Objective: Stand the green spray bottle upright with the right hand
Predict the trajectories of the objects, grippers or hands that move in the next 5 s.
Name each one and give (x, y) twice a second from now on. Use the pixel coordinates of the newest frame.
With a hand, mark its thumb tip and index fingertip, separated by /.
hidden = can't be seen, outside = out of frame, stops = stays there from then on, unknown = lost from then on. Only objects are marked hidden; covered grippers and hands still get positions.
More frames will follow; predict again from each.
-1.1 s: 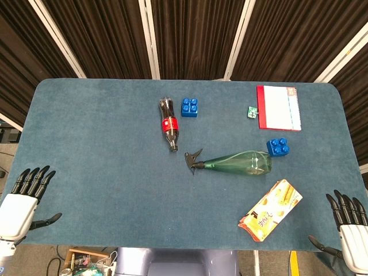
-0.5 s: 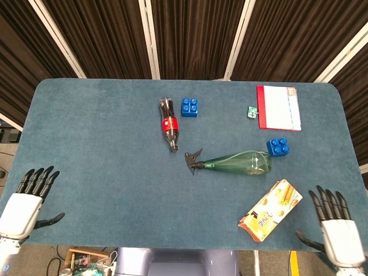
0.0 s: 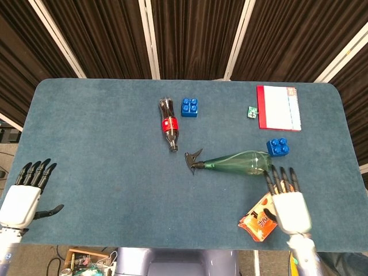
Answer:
green spray bottle: (234, 163) (234, 163) (234, 163) (234, 163) (233, 160) (232, 156) (232, 156) (224, 153) (241, 161) (225, 179) (217, 185)
left robot hand: (63, 205)/(56, 163) (62, 201)/(55, 160) (63, 198)/(57, 158) (63, 197)/(57, 156) (65, 197)/(59, 157) (67, 197)/(61, 157) (67, 198)/(62, 158) (68, 199)/(63, 159) (69, 200)/(64, 160) stops
right robot hand: (265, 210)/(266, 171) (236, 188)/(230, 157) (229, 173)/(224, 144) (228, 169)/(224, 140) (230, 168)/(224, 136) (229, 166)/(222, 131) (228, 168)/(228, 128) (218, 168)/(225, 143) (227, 175)/(233, 149) (213, 193)/(218, 168) (206, 199)/(211, 174)

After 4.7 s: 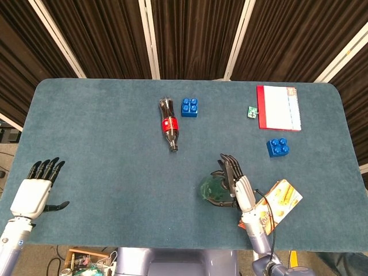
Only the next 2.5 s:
orange and yellow biscuit packet: (271, 210) (271, 210) (271, 210) (271, 210) (278, 216) (281, 218)
right robot hand: (206, 199)/(211, 174) (206, 199)/(210, 174) (207, 200)/(212, 172) (210, 202)/(218, 162) (233, 204)/(238, 164) (276, 191)/(293, 151)

